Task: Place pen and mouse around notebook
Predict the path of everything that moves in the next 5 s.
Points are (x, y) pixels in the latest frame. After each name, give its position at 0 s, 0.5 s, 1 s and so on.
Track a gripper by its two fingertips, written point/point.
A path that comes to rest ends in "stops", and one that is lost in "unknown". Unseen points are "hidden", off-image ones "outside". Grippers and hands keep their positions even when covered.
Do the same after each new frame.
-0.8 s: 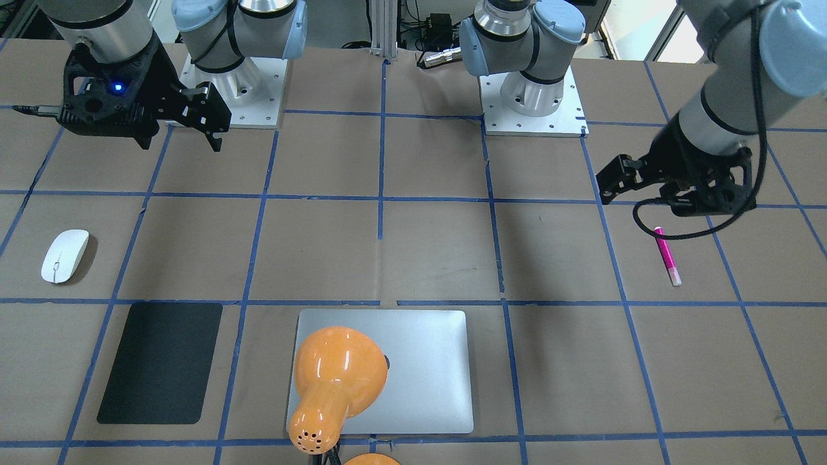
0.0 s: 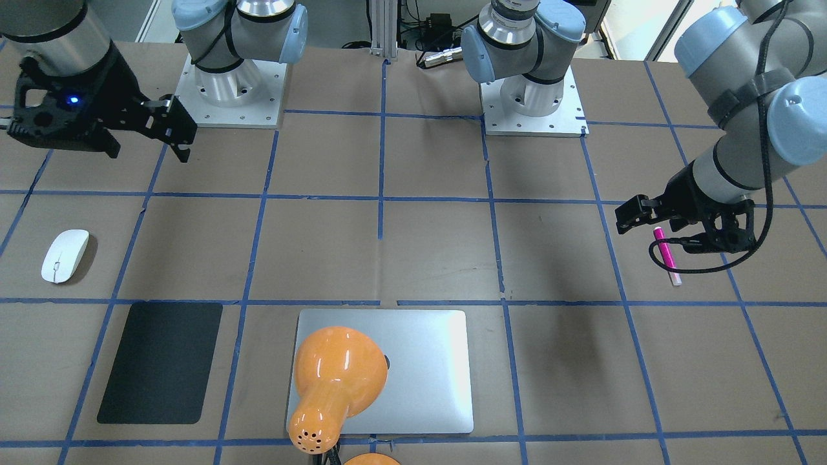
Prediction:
pink pen: (667, 256) (667, 256) (667, 256) (659, 259) (648, 262) (637, 266) (574, 261) (484, 251) (394, 242) (378, 244) (377, 247)
white computer mouse: (65, 256) (65, 256) (65, 256) (65, 256) (65, 256) (65, 256) (62, 256) (57, 257) (52, 258) (74, 305) (100, 340)
robot's left gripper: (668, 227)/(620, 229) (676, 252)/(633, 250) (678, 255)/(638, 250) (679, 266)/(651, 263) (670, 267)/(663, 266) (645, 276)/(638, 277) (549, 285)/(544, 289) (432, 261)/(428, 267) (393, 241)/(391, 247) (393, 240)/(390, 253) (422, 236)/(399, 270)
robot's right gripper: (183, 159)/(119, 155) (91, 212)/(30, 205) (53, 261)/(0, 251) (69, 271)/(19, 264) (84, 271)/(37, 265) (82, 266)/(35, 260) (81, 264)/(37, 259) (74, 264)/(45, 260) (65, 272)/(34, 268) (78, 311)/(43, 310) (135, 366)/(99, 364)

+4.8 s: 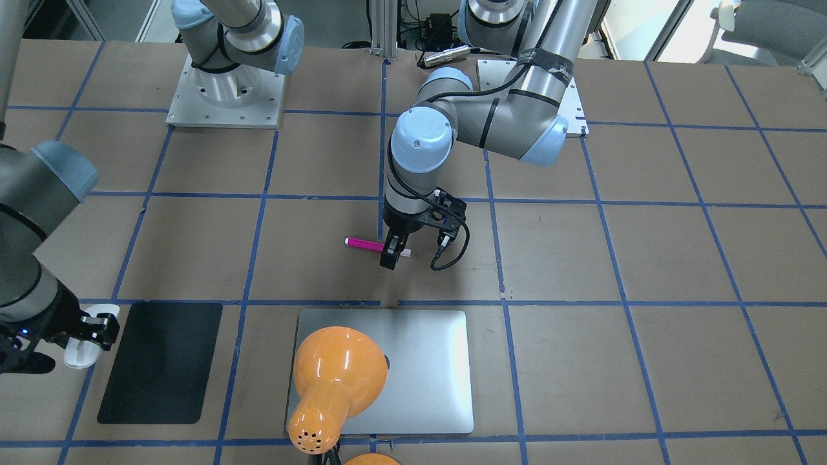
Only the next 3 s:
white computer mouse: (89, 336) (115, 346) (141, 357) (162, 366) stops
robot's left gripper: (402, 236)/(391, 263) (452, 224)/(414, 252) (515, 181)/(459, 187) (541, 178)/(480, 169) (566, 187)/(501, 181) (570, 170)/(506, 169) (576, 155)/(513, 156)
robot's right gripper: (107, 343)/(71, 342) (163, 382)/(128, 380) (175, 375)/(142, 373) (178, 374)/(143, 371) (180, 368)/(126, 363) (181, 300)/(122, 292) (199, 198)/(134, 191)

